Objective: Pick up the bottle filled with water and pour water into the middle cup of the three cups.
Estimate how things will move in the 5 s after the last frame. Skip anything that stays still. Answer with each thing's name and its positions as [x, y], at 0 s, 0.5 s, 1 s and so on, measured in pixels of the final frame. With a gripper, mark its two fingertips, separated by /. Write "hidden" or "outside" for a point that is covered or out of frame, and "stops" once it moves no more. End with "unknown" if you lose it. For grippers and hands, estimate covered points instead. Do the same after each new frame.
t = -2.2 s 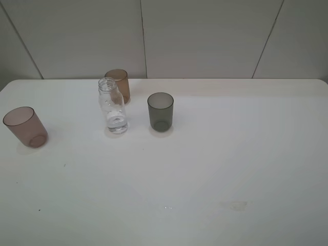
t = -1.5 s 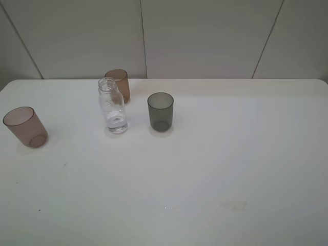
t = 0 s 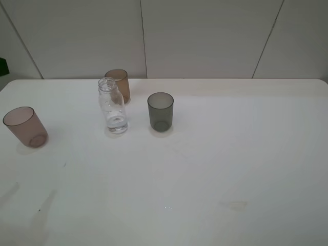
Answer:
black robot gripper: outside outside [111, 115]/[70, 107] [115, 120]/[83, 114] [124, 116]/[93, 112] [130, 109]/[100, 106] [133, 106]/[102, 104] [134, 104]/[104, 103] [136, 103]/[106, 103] [133, 102]/[108, 103] [132, 101]/[108, 102]

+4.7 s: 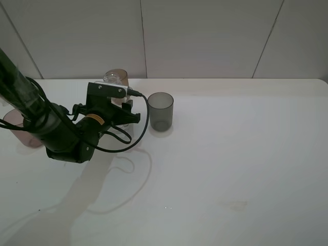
clear plastic bottle: [117, 105] [116, 102] [98, 75] [84, 64] [70, 63] [63, 62] [65, 62] [71, 61] [77, 63] [79, 62] [80, 61]
black robot gripper: [132, 102]/[108, 103] [131, 100]/[107, 101] [116, 78]/[91, 74] [99, 67]/[77, 59] [83, 66]/[65, 53] [74, 66]/[60, 50] [75, 67]/[65, 50] [78, 68]/[73, 49] [82, 72]/[81, 52] [83, 72]/[85, 51] [82, 72]/[86, 50]

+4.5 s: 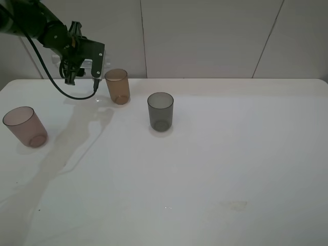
clear plastic bottle: [79, 62] [80, 61] [80, 59] [81, 58] [81, 56] [82, 54] [83, 52] [83, 51] [84, 50] [84, 49] [86, 34]
black robot gripper: [83, 72]/[85, 51] [82, 72]/[86, 50] [81, 71]/[88, 49] [81, 70]/[90, 47] [81, 69]/[91, 46] [81, 67]/[92, 44] [81, 65]/[93, 43] [80, 64]/[95, 41] [80, 63]/[96, 41] [83, 61]/[93, 40] [94, 47]/[89, 25]

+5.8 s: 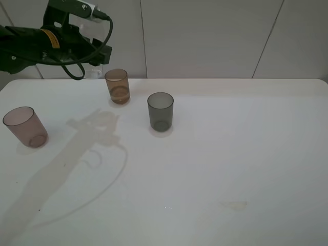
clear plastic bottle: [90, 50] [95, 71] [99, 93] [103, 110] [102, 112] [100, 114] stops
black robot gripper: [106, 45]/[80, 40] [111, 70]/[86, 63] [116, 94]/[91, 86] [121, 113]/[95, 104] [122, 111]/[93, 100] [122, 99]/[89, 87] [118, 80]/[82, 68] [103, 58]/[61, 45] [71, 49]/[18, 36] outside outside

